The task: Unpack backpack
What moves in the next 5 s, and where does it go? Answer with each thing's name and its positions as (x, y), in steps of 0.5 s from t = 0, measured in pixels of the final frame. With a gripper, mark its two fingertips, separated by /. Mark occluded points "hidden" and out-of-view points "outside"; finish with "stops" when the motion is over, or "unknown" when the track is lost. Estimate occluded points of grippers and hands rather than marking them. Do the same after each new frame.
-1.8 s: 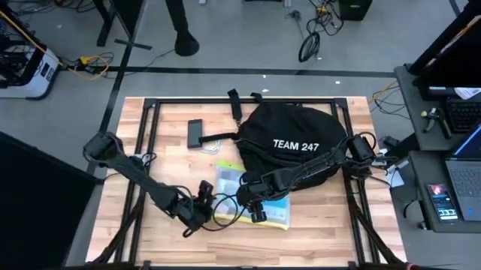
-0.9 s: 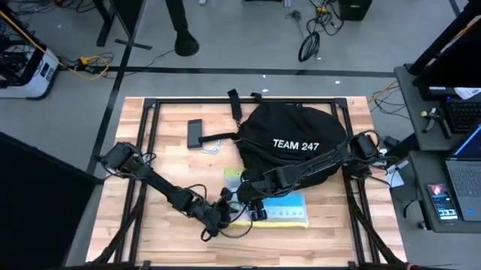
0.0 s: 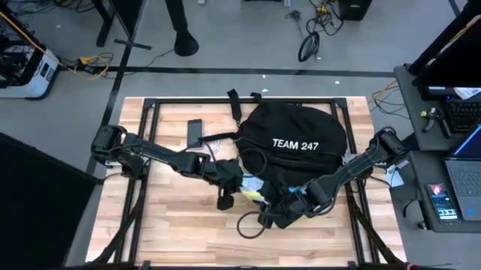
translucent pouch with yellow zipper: (272, 189) (272, 190) (273, 190) (272, 189) (265, 187) (260, 187) (259, 189) (256, 191) (255, 191) (255, 191) (258, 187)
left gripper: (247, 187)/(246, 184) (245, 188)/(244, 184) (243, 188)/(243, 184) (242, 188)/(242, 184) (235, 187)/(235, 183) (228, 185)/(228, 182) (228, 191)/(229, 186) (227, 210)/(229, 200) (229, 216)/(232, 205) (232, 211)/(234, 206) (237, 205)/(238, 202)
right gripper: (256, 202)/(259, 198) (249, 204)/(252, 200) (243, 203)/(245, 199) (242, 197)/(244, 193) (256, 206)/(259, 202) (281, 218)/(285, 214) (264, 217)/(268, 214) (263, 220)/(268, 219) (268, 225)/(274, 224) (271, 228)/(277, 227) (271, 228)/(277, 227)

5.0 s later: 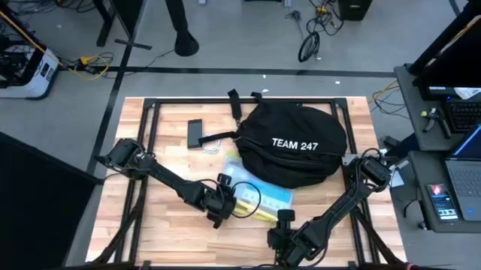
left gripper: (237, 205)/(238, 202) (245, 208)/(246, 204) (241, 205)/(243, 202) (241, 204)/(242, 201) (236, 204)/(238, 201) (234, 203)/(236, 200) (237, 203)/(239, 200) (236, 203)/(238, 200) (236, 200)/(238, 197) (236, 197)/(238, 194) (236, 195)/(238, 192)
right gripper: (271, 228)/(277, 227) (261, 240)/(269, 224) (247, 215)/(253, 205) (249, 223)/(257, 215) (244, 218)/(252, 208) (241, 210)/(249, 200) (245, 207)/(252, 198) (246, 205)/(253, 197) (245, 210)/(252, 201) (243, 214)/(251, 206) (238, 207)/(245, 199)

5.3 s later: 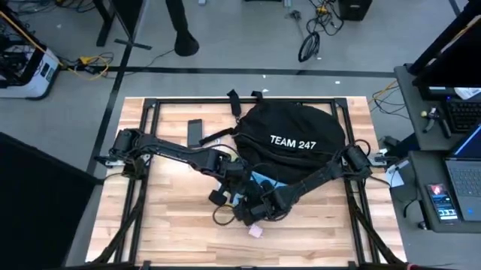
translucent pouch with yellow zipper: (253, 187) (252, 183) (253, 185) (252, 183) (250, 180) (248, 177) stops
left gripper: (236, 194)/(238, 191) (233, 192)/(235, 189) (232, 192)/(235, 189) (233, 190)/(235, 187) (231, 188)/(233, 184) (230, 185)/(232, 182) (229, 186)/(232, 183) (230, 187)/(232, 184) (234, 187)/(236, 182) stops
right gripper: (235, 203)/(242, 195) (233, 204)/(239, 197) (239, 215)/(245, 207) (235, 206)/(241, 198) (232, 203)/(238, 196) (229, 200)/(235, 193) (229, 202)/(234, 197) (235, 203)/(238, 200) (239, 198)/(241, 194) stops

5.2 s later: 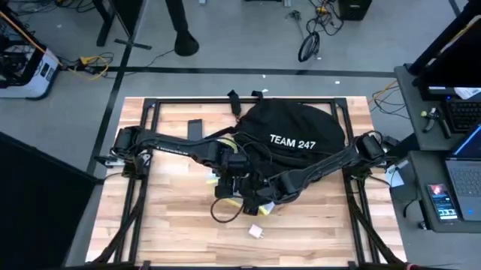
left gripper: (238, 187)/(240, 182) (239, 185)/(241, 180) (238, 188)/(240, 183) (232, 192)/(233, 186) (233, 202)/(229, 193) (239, 198)/(233, 190) (231, 205)/(227, 199) (235, 198)/(229, 192) (233, 194)/(228, 188) (226, 204)/(219, 195) (230, 202)/(225, 192)
right gripper: (241, 196)/(243, 192) (240, 193)/(241, 189) (239, 192)/(240, 188) (241, 192)/(242, 188) (241, 188)/(242, 185) (240, 187)/(242, 183) (240, 186)/(242, 182) stops

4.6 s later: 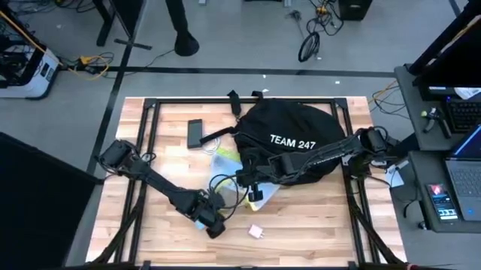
white power strip: hidden hidden hidden hidden hidden hidden (245, 183) (241, 187) (222, 189) (221, 192) (220, 196)
left gripper: (224, 206)/(217, 197) (232, 200)/(227, 190) (240, 195)/(236, 184) (251, 188)/(248, 179) (256, 183)/(253, 175) (250, 186)/(247, 177) (241, 190)/(238, 181) (233, 196)/(232, 185) (216, 196)/(211, 186) (215, 198)/(210, 188) (213, 201)/(208, 189)
right gripper: (240, 184)/(241, 180) (241, 182)/(242, 179) (242, 181)/(243, 177) (242, 180)/(243, 176) (242, 179)/(243, 175) (244, 174)/(246, 170) (247, 168)/(249, 164) stops

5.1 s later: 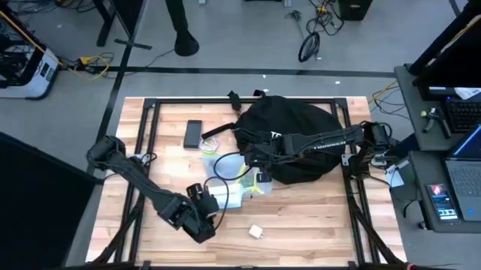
white power strip: (220, 197) (226, 189) (232, 182) (232, 183) (232, 183) (231, 183) (229, 181) (230, 181) (236, 181) (241, 186) (240, 193)
left gripper: (213, 201)/(208, 190) (222, 195)/(218, 185) (232, 190)/(227, 179) (232, 190)/(227, 180) (232, 191)/(227, 180) (231, 191)/(227, 180) (230, 190)/(226, 180) (233, 189)/(230, 179) (237, 188)/(239, 179) (244, 192)/(249, 184) (249, 197)/(252, 186)
right gripper: (247, 166)/(248, 162) (246, 169)/(248, 165) (246, 172)/(247, 168) (249, 179)/(250, 174) (252, 187)/(252, 181) (243, 182)/(243, 177) (242, 170)/(243, 166) (243, 171)/(244, 167) (248, 174)/(249, 170) (248, 178)/(250, 174) (247, 179)/(249, 175)

